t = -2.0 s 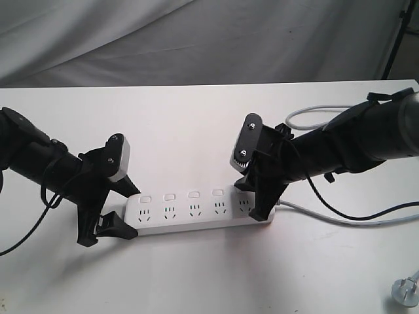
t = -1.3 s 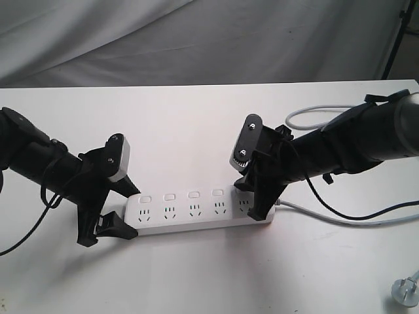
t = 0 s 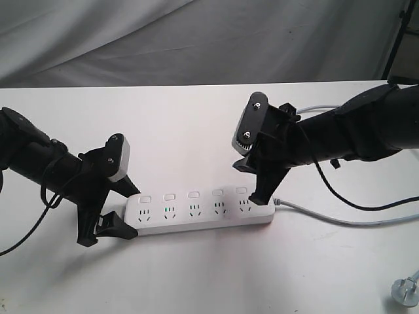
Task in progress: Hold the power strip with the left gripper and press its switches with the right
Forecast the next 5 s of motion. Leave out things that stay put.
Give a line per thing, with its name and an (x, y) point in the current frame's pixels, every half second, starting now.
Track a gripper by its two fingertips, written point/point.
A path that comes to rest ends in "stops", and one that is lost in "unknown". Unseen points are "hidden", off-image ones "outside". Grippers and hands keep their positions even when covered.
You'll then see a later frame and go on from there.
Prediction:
right gripper: (233, 166)/(234, 164) (257, 104)/(260, 97) outside outside outside outside outside outside outside outside outside

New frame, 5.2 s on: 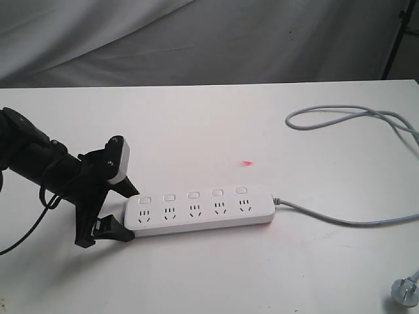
white power strip: (200, 211) (200, 205) (200, 196) stops
left gripper: (134, 236)/(139, 194) (133, 221)/(133, 179) (111, 156)/(93, 114) (85, 116)/(54, 70) outside outside outside outside outside outside outside

